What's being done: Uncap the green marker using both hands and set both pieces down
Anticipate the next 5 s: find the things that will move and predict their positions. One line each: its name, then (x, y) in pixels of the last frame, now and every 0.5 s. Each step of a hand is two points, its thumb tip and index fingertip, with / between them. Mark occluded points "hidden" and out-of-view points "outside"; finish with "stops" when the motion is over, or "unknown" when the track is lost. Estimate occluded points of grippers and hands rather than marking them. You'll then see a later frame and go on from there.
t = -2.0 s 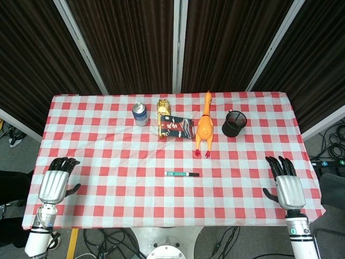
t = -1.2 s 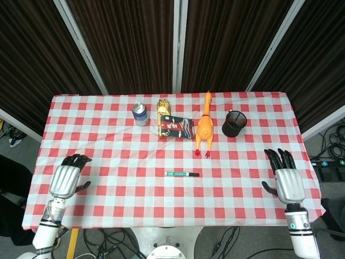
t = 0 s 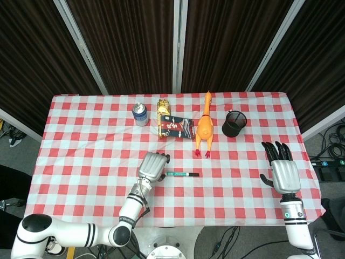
green marker: (178, 174) (178, 174) (178, 174) (178, 174) (178, 173) (179, 171) (184, 167) (190, 165) stops
black marker cap: (194, 175) (194, 175) (194, 175) (194, 174) (194, 173) (195, 169) (201, 163) (208, 162) stops
left hand: (164, 175)/(168, 161) (169, 178)/(174, 167) (170, 177)/(173, 169) (171, 177)/(174, 170) (170, 177)/(173, 170) (172, 176)/(174, 169) (176, 172)/(179, 163) (182, 170)/(185, 161) stops
right hand: (261, 175)/(263, 142) (264, 175)/(266, 144) (265, 175)/(268, 144) (266, 176)/(268, 144) (266, 176)/(268, 145) (265, 176)/(268, 145) (256, 171)/(254, 148) (234, 168)/(229, 154) (218, 166)/(211, 154) (210, 167)/(204, 157) (209, 166)/(203, 159)

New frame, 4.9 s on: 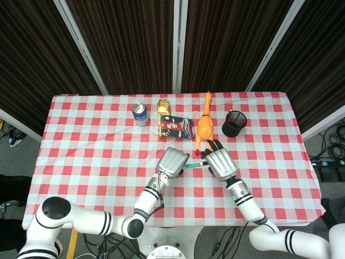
green marker: (191, 166) (191, 167) (190, 167) (189, 168) (188, 168) (188, 169) (185, 167) (177, 167) (171, 168) stops
black marker cap: (208, 163) (208, 164) (207, 165) (206, 166) (205, 166) (206, 166) (211, 165) (218, 168) (223, 169) (223, 166) (223, 166)
left hand: (183, 170)/(186, 162) (183, 171)/(186, 162) (182, 171)/(185, 163) (181, 172)/(184, 163) (181, 172)/(184, 164) (180, 173)/(184, 164) (175, 171)/(178, 163) (167, 172)/(170, 164) (161, 173)/(164, 165) (161, 174)/(164, 165) (159, 171)/(165, 158)
right hand: (209, 166)/(203, 158) (208, 167)/(203, 161) (207, 168)/(203, 162) (208, 168)/(203, 163) (206, 168)/(202, 162) (206, 168)/(202, 162) (210, 168)/(207, 162) (218, 170)/(215, 165) (226, 173)/(221, 162) (243, 168)/(239, 149) (250, 168)/(249, 148)

